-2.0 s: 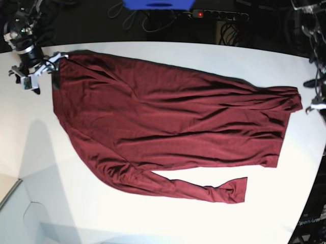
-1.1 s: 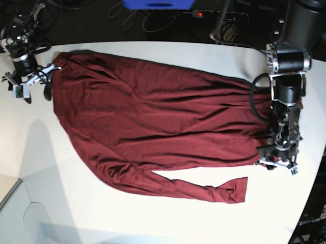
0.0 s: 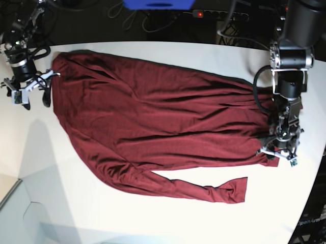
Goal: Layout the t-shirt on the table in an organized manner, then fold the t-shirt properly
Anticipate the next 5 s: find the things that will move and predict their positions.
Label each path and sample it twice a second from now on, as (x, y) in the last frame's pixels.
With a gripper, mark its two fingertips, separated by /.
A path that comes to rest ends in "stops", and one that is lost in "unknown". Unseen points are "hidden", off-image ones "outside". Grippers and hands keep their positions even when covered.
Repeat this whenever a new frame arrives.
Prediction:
dark red long-sleeved t-shirt: (161, 123) (162, 122) (162, 122) (162, 122) (162, 122) (162, 122) (162, 121) (162, 119) (162, 113) (160, 106) (159, 104)
robot's left gripper: (281, 154)/(270, 160) (278, 155)/(277, 155) (278, 155)/(277, 155) (278, 155)/(277, 155) (277, 153)/(276, 153) (277, 153)/(276, 153) (274, 163)/(273, 163) (288, 165)/(287, 166) (297, 154)/(296, 155) (294, 133)/(293, 133) (291, 120)/(290, 120)
robot's right gripper: (48, 106)/(31, 108) (47, 119)/(30, 121) (95, 151)/(79, 155) (105, 170)/(90, 172) (93, 162)/(78, 161) (92, 161)/(91, 161) (84, 164)/(83, 164) (75, 160)/(74, 160) (59, 142)/(58, 142) (67, 117)/(67, 117) (70, 100)/(69, 100)

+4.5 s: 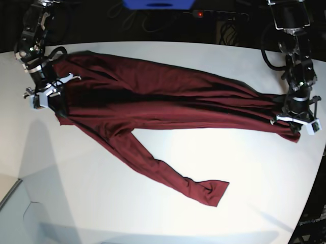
dark red long-sleeved t-shirt: (160, 106) (159, 104) (159, 103) (159, 103) (159, 103) (159, 103) (159, 103) (159, 103) (160, 99) stops
robot's left gripper: (294, 133)/(293, 133) (291, 120)/(290, 120) (290, 111)/(289, 112) (295, 108)/(282, 115) (300, 103)/(288, 111) (301, 104)/(289, 112) (301, 104)/(289, 112) (298, 105)/(286, 114) (298, 105)/(286, 113) (298, 105)/(286, 113) (300, 112)/(288, 121)
robot's right gripper: (67, 117)/(67, 117) (70, 100)/(69, 100) (72, 99)/(71, 99) (68, 107)/(56, 110) (84, 130)/(71, 135) (129, 166)/(114, 173) (140, 166)/(126, 169) (153, 153)/(151, 153) (166, 139)/(164, 140) (193, 106)/(191, 108) (198, 76)/(192, 84)

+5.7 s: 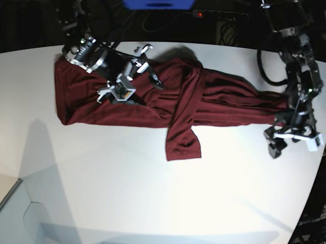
robot's left gripper: (292, 144)/(273, 156) (195, 164)/(170, 161) (192, 158)/(169, 154) (185, 155)/(176, 152) (214, 156)/(212, 156) (270, 171)/(268, 172) (297, 137)/(296, 138) (302, 116)/(301, 117) (306, 112)/(296, 124) (307, 113)/(289, 124) (304, 113)/(284, 118)
robot's right gripper: (162, 90)/(147, 105) (121, 100)/(104, 111) (120, 97)/(103, 108) (120, 96)/(103, 107) (120, 96)/(103, 107) (120, 95)/(103, 106) (122, 95)/(104, 106) (124, 93)/(107, 104) stops

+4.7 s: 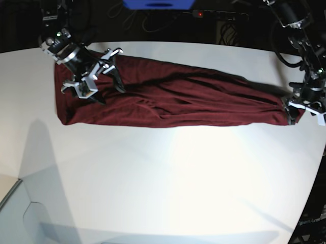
robot's left gripper: (310, 117)/(290, 124) (300, 110)/(281, 117) (289, 117)/(273, 121) (285, 119)/(283, 120) (298, 140)/(295, 141) (242, 128)/(238, 127) (211, 117)/(208, 115) (203, 121)/(189, 114) (246, 126)/(233, 123) (226, 127)/(212, 123) (197, 119)/(184, 114)
robot's right gripper: (124, 92)/(107, 103) (124, 93)/(107, 104) (124, 93)/(107, 104) (123, 93)/(106, 104) (116, 90)/(99, 99) (104, 94)/(87, 102) (102, 96)/(85, 104) (102, 96)/(85, 104) (87, 99)/(69, 105) (84, 98)/(64, 102) (84, 91)/(64, 96)

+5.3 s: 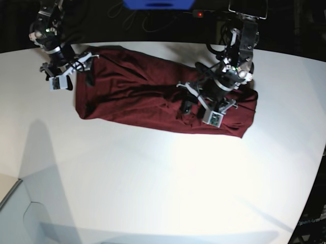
dark red long-sleeved t-shirt: (161, 94) (161, 94) (169, 96) (179, 99) (202, 103) (211, 107) (211, 106) (209, 105) (207, 104) (207, 104) (217, 101)
robot's left gripper: (196, 118)/(184, 113) (197, 118)/(184, 113) (203, 133)/(189, 128) (260, 111)/(246, 109) (318, 97)/(305, 100) (321, 83)/(309, 87) (311, 81)/(300, 85) (250, 81)/(236, 82) (207, 92)/(192, 90) (208, 94)/(193, 94) (207, 97)/(207, 97)
robot's right gripper: (92, 87)/(73, 90) (94, 87)/(76, 88) (103, 87)/(102, 87) (127, 120)/(126, 120) (223, 125)/(221, 127) (240, 141)/(239, 143) (259, 112)/(252, 127) (207, 106)/(192, 122) (164, 109)/(147, 122) (152, 108)/(135, 120) (152, 112)/(135, 124)

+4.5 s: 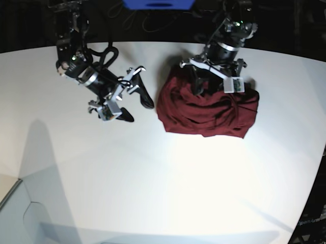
dark red long-sleeved t-shirt: (207, 104) (216, 102) (226, 99) (228, 97) (228, 96) (228, 96) (228, 96) (229, 102) (230, 108) (233, 116) (239, 124)
robot's left gripper: (207, 94)/(193, 94) (204, 96)/(204, 96) (271, 103)/(271, 103) (271, 93)/(270, 93) (273, 94)/(273, 94) (272, 93)/(272, 94) (270, 90)/(270, 90) (272, 94)/(271, 94) (284, 99)/(284, 99) (285, 103)/(285, 103) (295, 103)/(295, 103)
robot's right gripper: (153, 109)/(136, 121) (152, 111)/(135, 123) (152, 116)/(135, 128) (153, 120)/(136, 131) (185, 120)/(171, 136) (226, 124)/(216, 140) (225, 117)/(215, 131) (225, 130)/(224, 131) (226, 151)/(225, 152) (220, 165)/(219, 167) (224, 171)/(223, 172)

